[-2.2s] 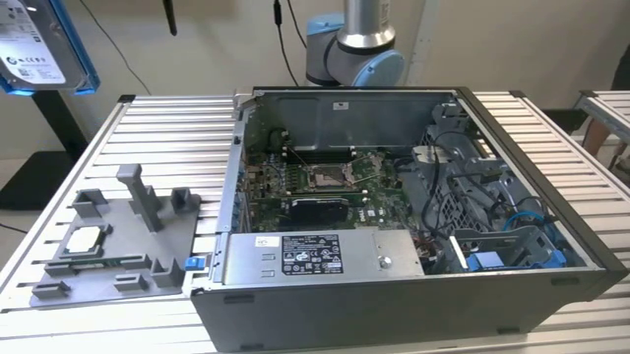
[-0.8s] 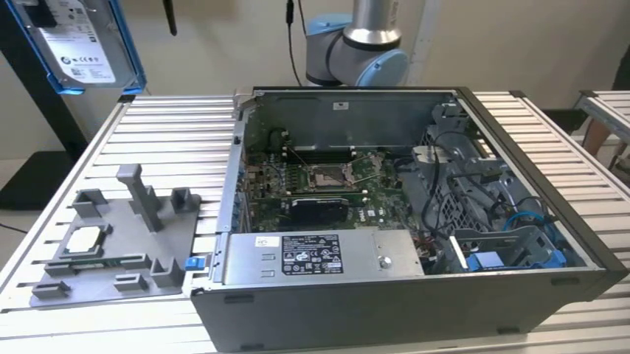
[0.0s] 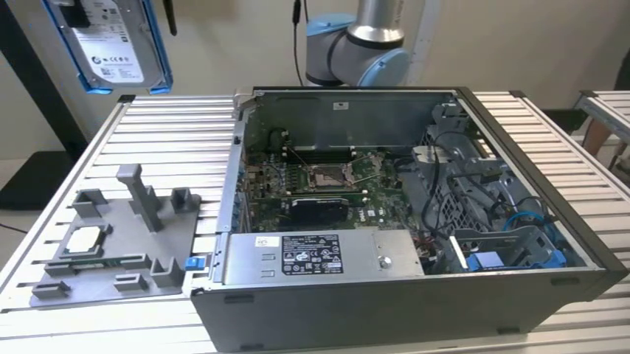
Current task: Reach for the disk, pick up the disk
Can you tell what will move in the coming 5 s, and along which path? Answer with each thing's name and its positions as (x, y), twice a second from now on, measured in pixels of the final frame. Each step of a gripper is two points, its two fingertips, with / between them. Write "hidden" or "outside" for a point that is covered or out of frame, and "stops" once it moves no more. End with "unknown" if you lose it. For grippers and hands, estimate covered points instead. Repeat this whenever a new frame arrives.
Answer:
hard disk in blue caddy: (109, 40) (133, 40) (152, 40) (168, 40) (184, 39) (204, 39) (224, 38) (243, 38) (261, 38) (278, 37) (298, 37)
gripper: (90, 33)/(90, 33) (110, 33)/(110, 33) (129, 33)/(129, 33) (149, 32)/(149, 32) (168, 32)/(168, 32) (187, 31)/(187, 31) (205, 31)/(205, 31) (224, 30)/(224, 30) (242, 30)/(242, 30) (261, 29)/(261, 29) (279, 29)/(279, 29)

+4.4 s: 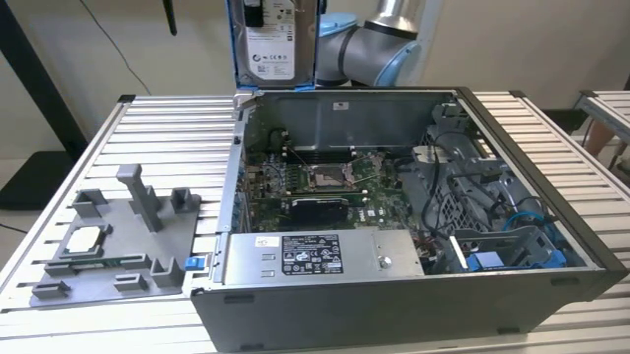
hard disk in blue caddy: (275, 37) (294, 37) (313, 37) (332, 36) (350, 36) (368, 35) (385, 35) (403, 35) (420, 35) (435, 34) (451, 34)
gripper: (257, 29)/(257, 29) (275, 29)/(275, 29) (293, 28)/(293, 28) (311, 28)/(311, 28) (329, 27)/(329, 27) (347, 27)/(347, 27) (364, 26)/(364, 26) (381, 26)/(381, 26) (398, 25)/(398, 25) (415, 25)/(415, 25) (431, 25)/(431, 25)

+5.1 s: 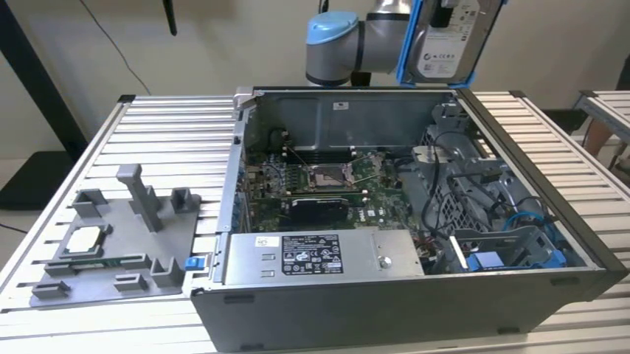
hard disk in blue caddy: (452, 34) (459, 37) (467, 40) (474, 45) (482, 50) (490, 56) (499, 62) (508, 68) (517, 74) (526, 81) (534, 91)
gripper: (432, 25)/(432, 25) (438, 26)/(438, 26) (445, 31)/(445, 31) (451, 37)/(451, 37) (458, 43)/(458, 43) (465, 49)/(465, 49) (473, 56)/(473, 56) (482, 64)/(482, 64) (491, 73)/(491, 73) (502, 83)/(502, 83) (513, 93)/(513, 93)

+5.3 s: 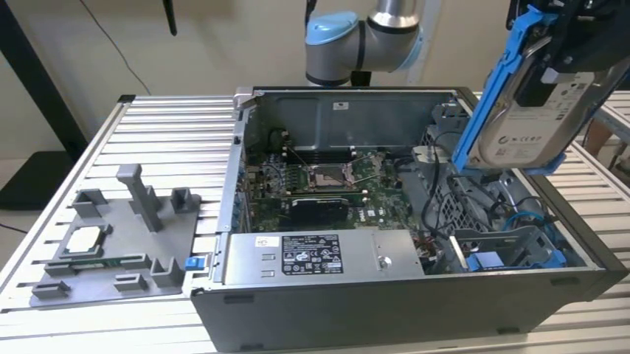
hard disk in blue caddy: (538, 96) (545, 106) (556, 116) (568, 123) (571, 132) (574, 141) (577, 151) (572, 159) (567, 164) (564, 167) (561, 172)
gripper: (518, 99)/(518, 99) (525, 109)/(525, 109) (533, 118)/(533, 118) (547, 125)/(547, 125) (559, 133)/(559, 133) (565, 143)/(565, 143) (562, 153)/(562, 153) (554, 161)/(554, 161) (550, 167)/(550, 167) (550, 167)/(550, 167) (545, 172)/(545, 172)

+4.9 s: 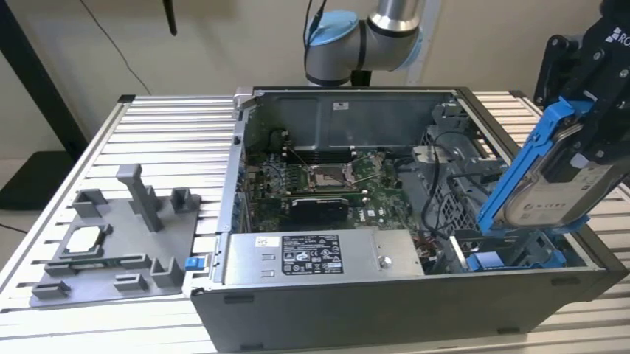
hard disk in blue caddy: (562, 170) (555, 178) (548, 185) (540, 192) (534, 198) (532, 200) (531, 200) (530, 201) (529, 203) (526, 206) (524, 208)
gripper: (546, 171)/(546, 171) (539, 178)/(539, 178) (532, 185)/(532, 185) (526, 191)/(526, 191) (522, 195)/(522, 195) (518, 195)/(518, 195) (518, 195)/(518, 195) (516, 196)/(516, 196) (516, 198)/(516, 198) (514, 200)/(514, 200) (510, 204)/(510, 204)

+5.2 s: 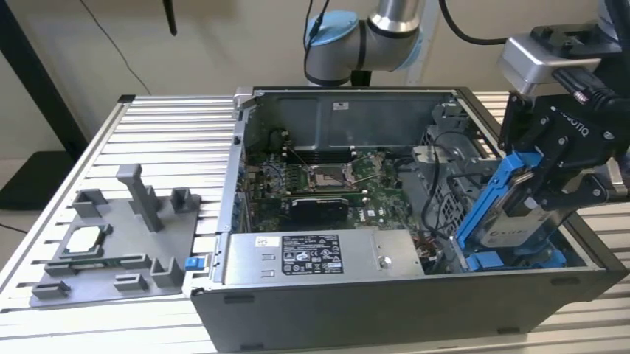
hard disk in blue caddy: (523, 209) (520, 211) (517, 216) (513, 223) (510, 231) (507, 239) (496, 258) stops
gripper: (509, 204)/(509, 204) (505, 205)/(505, 205) (502, 209)/(502, 209) (502, 210)/(502, 210) (502, 209)/(502, 209) (503, 208)/(503, 208) (492, 169)/(533, 234) (496, 162)/(539, 227) (498, 155)/(542, 219) (491, 149)/(532, 210) (488, 149)/(530, 209)

